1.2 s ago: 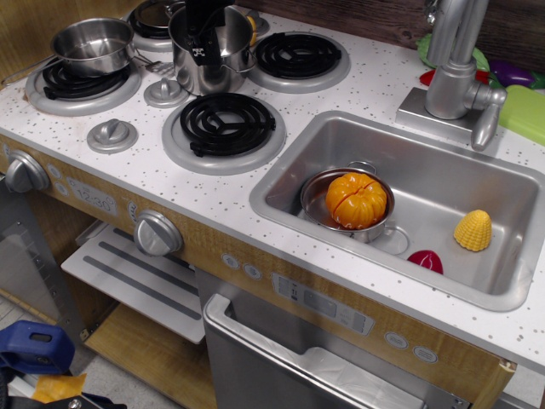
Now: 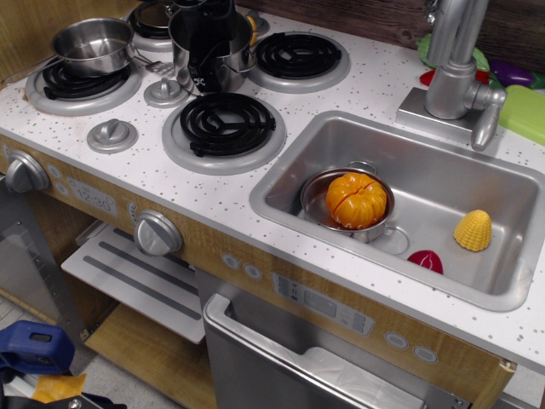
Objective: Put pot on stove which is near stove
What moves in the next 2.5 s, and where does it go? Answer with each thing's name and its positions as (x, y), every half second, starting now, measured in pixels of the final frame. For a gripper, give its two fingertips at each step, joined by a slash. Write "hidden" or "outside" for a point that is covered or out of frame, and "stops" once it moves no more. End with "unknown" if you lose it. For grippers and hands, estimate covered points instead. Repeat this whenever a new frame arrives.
tall steel pot with two handles: (211, 49) (208, 47) (205, 45) (221, 20) (227, 46) (233, 63)
black robot gripper: (208, 93)/(211, 68) (205, 86)/(207, 69) (202, 79)/(204, 71) (225, 49)/(225, 42) (245, 87)/(242, 79) (256, 103)/(252, 95)

